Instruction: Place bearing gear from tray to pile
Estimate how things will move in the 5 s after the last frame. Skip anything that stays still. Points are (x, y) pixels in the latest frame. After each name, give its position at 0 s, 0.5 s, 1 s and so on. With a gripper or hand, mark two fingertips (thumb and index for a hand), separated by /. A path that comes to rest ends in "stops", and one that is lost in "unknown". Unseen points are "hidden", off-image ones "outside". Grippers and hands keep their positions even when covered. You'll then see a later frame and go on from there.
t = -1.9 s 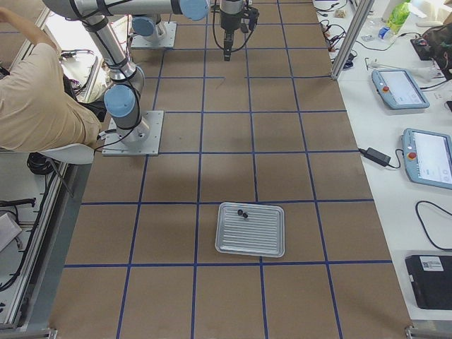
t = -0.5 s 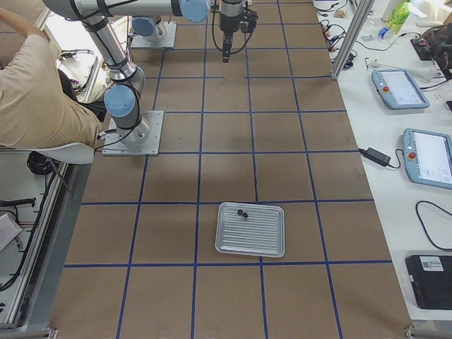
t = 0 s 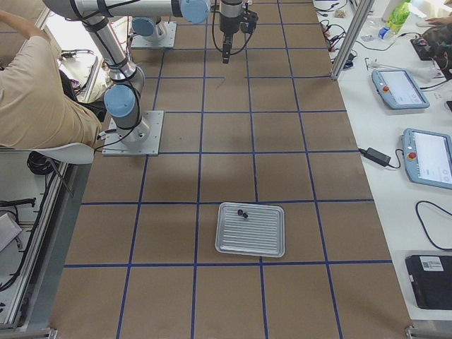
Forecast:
hand (seated person) on the left: outside outside (3, 25)/(0, 20) outside outside outside outside (4, 32)/(1, 27) (11, 38)/(8, 32) (18, 43)/(15, 38) (27, 48)/(24, 43)
robot's right gripper: (228, 48)/(226, 62) (230, 57)/(227, 71) (239, 74)/(231, 89) (246, 105)/(234, 121) (250, 142)/(237, 159) (247, 170)/(234, 187) (248, 192)/(235, 209) (251, 206)/(239, 222) (250, 209)/(240, 222) stops

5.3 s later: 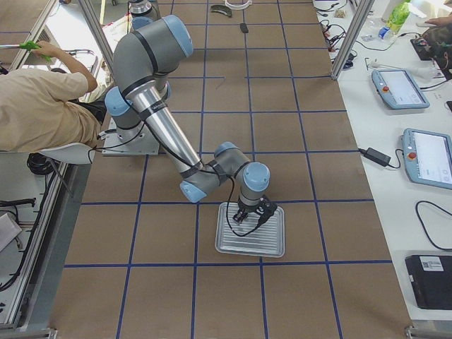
small black bearing gear: hidden hidden hidden hidden (270, 147) (267, 126) (264, 103) (253, 86) (239, 70) (235, 66) (235, 66)
hand (seated person) on the left: (34, 49)/(31, 45) (43, 57)/(40, 52) (52, 61)/(50, 56) (62, 63)/(61, 57) (71, 65)/(72, 58) (73, 68)/(76, 63) (74, 71)/(79, 67) (66, 68)/(72, 65) (55, 61)/(60, 61) (57, 67)/(62, 65) (59, 73)/(65, 71)
hand (seated person) on the right: outside outside outside outside (74, 67)/(78, 61) (77, 68)/(83, 64) (81, 70)/(89, 67) (73, 67)/(81, 62) (59, 63)/(68, 53) outside outside
robot's left gripper: outside outside outside outside outside outside outside outside outside outside outside/(235, 6)
robot's right gripper: (249, 212)/(240, 222) (247, 214)/(241, 220) (245, 215)/(244, 217) (255, 199)/(253, 201) (271, 151)/(270, 153) (269, 110)/(268, 113) (257, 85)/(256, 87) (244, 71)/(243, 73) (236, 66)/(235, 68) (235, 64)/(234, 66) (241, 60)/(240, 69)

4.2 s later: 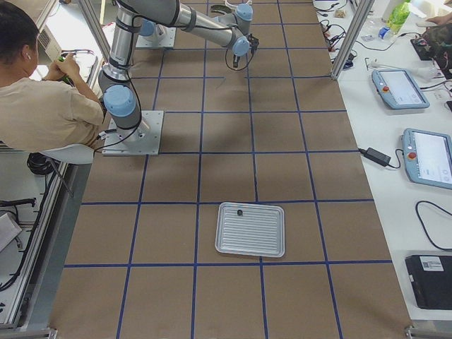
hand (seated person) on the left: (55, 64)/(60, 61) (58, 70)/(63, 68) (61, 76)/(67, 75) outside outside outside outside outside outside outside outside
robot's left gripper: outside outside (235, 15)/(235, 24) (234, 47)/(234, 57) (233, 58)/(233, 68) (234, 60)/(234, 69) (237, 62)/(237, 70) (237, 64)/(237, 68) (242, 54)/(242, 57) (239, 32)/(239, 35) (232, 22)/(232, 25)
robot's right gripper: (235, 65)/(234, 67) (236, 62)/(235, 67) (250, 61)/(247, 74) (262, 74)/(258, 87) (268, 92)/(264, 108) (268, 114)/(267, 132) (257, 150)/(258, 171) (249, 176)/(253, 197) (246, 191)/(252, 211) (242, 202)/(246, 220) (238, 208)/(241, 220)

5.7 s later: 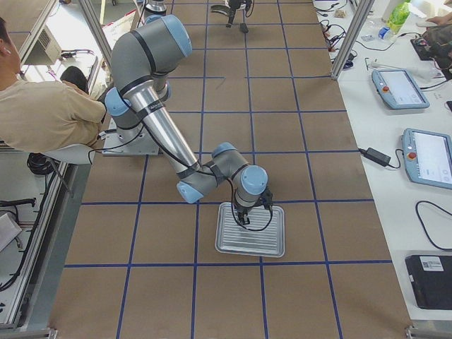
small black bearing gear: hidden hidden hidden hidden (261, 145) (253, 119) (245, 91) (237, 67) (230, 68) stops
robot's left gripper: (229, 21)/(228, 27) (234, 15)/(233, 23) (238, 5)/(238, 13) outside outside outside outside outside outside outside (233, 6)/(233, 15)
robot's right gripper: (237, 209)/(240, 221) (237, 211)/(239, 219) (238, 212)/(239, 217) (244, 201)/(245, 206) (258, 150)/(259, 154) (258, 102)/(258, 106) (244, 72)/(244, 75) (238, 65)/(237, 68) (230, 66)/(229, 69) (228, 65)/(227, 71) (241, 57)/(240, 70)

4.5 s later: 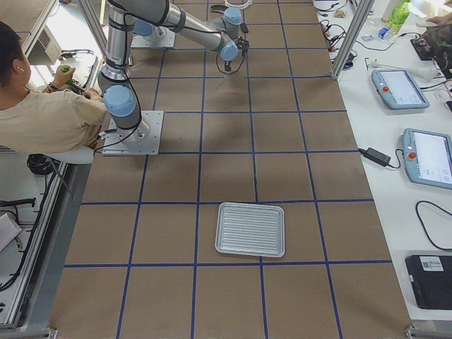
hand (seated person) on the left: (73, 70)/(69, 66) (76, 67)/(71, 62) (78, 66)/(72, 61) (79, 66)/(73, 60) (81, 66)/(74, 60) (80, 65)/(74, 60) (78, 69)/(73, 64) (76, 77)/(72, 72) (69, 83)/(67, 78) (55, 86)/(54, 81) (41, 89)/(42, 84)
hand (seated person) on the right: (85, 94)/(87, 90) (84, 94)/(87, 90) (84, 94)/(87, 90) (83, 94)/(86, 90) (83, 94)/(86, 89) (83, 94)/(86, 89) (86, 92)/(90, 87) (91, 88)/(98, 84) (94, 86)/(102, 82) (90, 87)/(95, 82) (85, 88)/(88, 83)
robot's left gripper: outside (233, 7)/(233, 16) (229, 39)/(229, 48) (226, 57)/(226, 67) (228, 62)/(227, 72) (229, 64)/(228, 73) (230, 67)/(229, 70) (238, 58)/(238, 60) (238, 43)/(238, 46) (235, 28)/(235, 30) (231, 18)/(231, 20)
robot's right gripper: (228, 65)/(227, 71) (241, 57)/(241, 70) (252, 68)/(253, 82) (242, 68)/(243, 82) (236, 57)/(238, 71) (235, 54)/(237, 68) stops

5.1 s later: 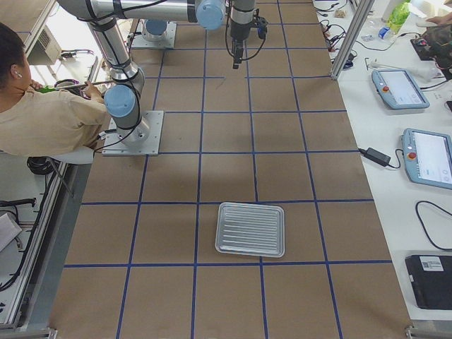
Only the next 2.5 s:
robot's left gripper: (230, 17)/(230, 19) (228, 18)/(227, 20) (228, 14)/(227, 20) outside/(234, 6) outside/(234, 2) outside

